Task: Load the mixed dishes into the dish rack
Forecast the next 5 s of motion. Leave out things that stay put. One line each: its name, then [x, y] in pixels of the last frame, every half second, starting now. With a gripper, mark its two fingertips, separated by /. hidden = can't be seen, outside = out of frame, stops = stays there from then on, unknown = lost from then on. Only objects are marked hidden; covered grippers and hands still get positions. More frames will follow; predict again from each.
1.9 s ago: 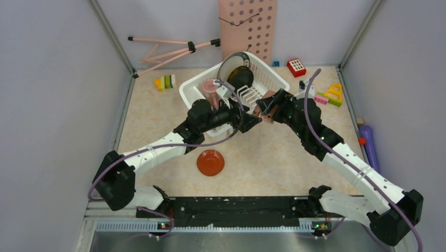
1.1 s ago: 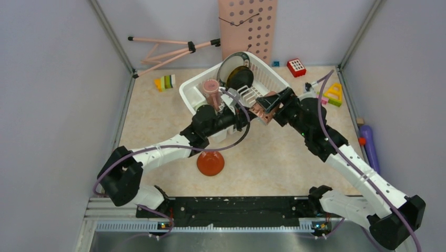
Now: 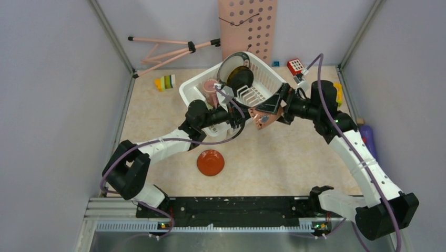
pink patterned mug: [266, 115] [266, 107] [266, 92] [256, 85] [260, 91] [262, 94] stops
red-orange saucer: [210, 162] [210, 162] [210, 162] [210, 162] [210, 162] [210, 162] [210, 162] [211, 162] [216, 159] [221, 167] [225, 163]
robot's left gripper: [257, 112]/[257, 112] [254, 103]/[259, 111] [224, 97]/[241, 105] [195, 138]/[213, 137] [192, 155]/[208, 151] [196, 160]/[209, 155] [197, 159]/[209, 154] [198, 158]/[207, 155] [204, 156]/[204, 156] [210, 160]/[210, 160] [217, 159]/[217, 159]
robot's right gripper: [256, 108]/[266, 115] [261, 105]/[269, 111] [262, 85]/[272, 92] [252, 79]/[265, 83] [254, 90]/[268, 91] [258, 90]/[272, 90] [255, 86]/[275, 86] [257, 79]/[277, 79] [260, 83]/[281, 85] [255, 103]/[273, 102] [245, 152]/[254, 147]

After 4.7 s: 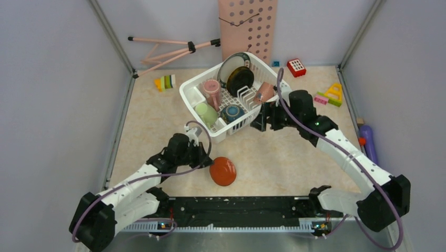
red-orange saucer: [223, 171] [226, 158] [230, 144] [235, 121] [240, 91] [243, 82] [246, 87] [246, 90] stops
robot's left gripper: [214, 162]/[214, 162] [218, 153]/[218, 153] [222, 148]/[222, 148] [202, 130]/[215, 131] [189, 129]/[203, 128] [185, 132]/[199, 130] [188, 131]/[202, 128] [188, 129]/[202, 126] [188, 128]/[201, 125] [173, 124]/[187, 119] [151, 122]/[163, 110]
robot's right gripper: [251, 124]/[265, 121] [239, 156]/[247, 149] [240, 152]/[240, 152] [248, 112]/[249, 112] [254, 77]/[254, 76] [250, 74]/[250, 74] [248, 83]/[248, 83] [248, 85]/[248, 85] [248, 87]/[243, 75] [249, 78]/[252, 60] [288, 83]/[311, 77]

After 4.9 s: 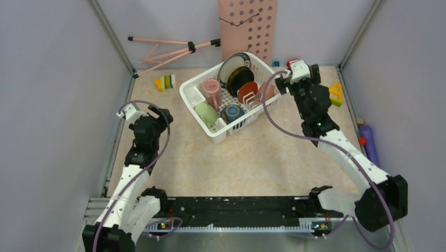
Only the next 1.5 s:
robot's left gripper: [154, 121]/[166, 110] [146, 129]/[162, 120] [151, 125]/[166, 121] [149, 124]/[167, 119]
robot's right gripper: [283, 74]/[305, 65] [300, 122]/[321, 124] stops

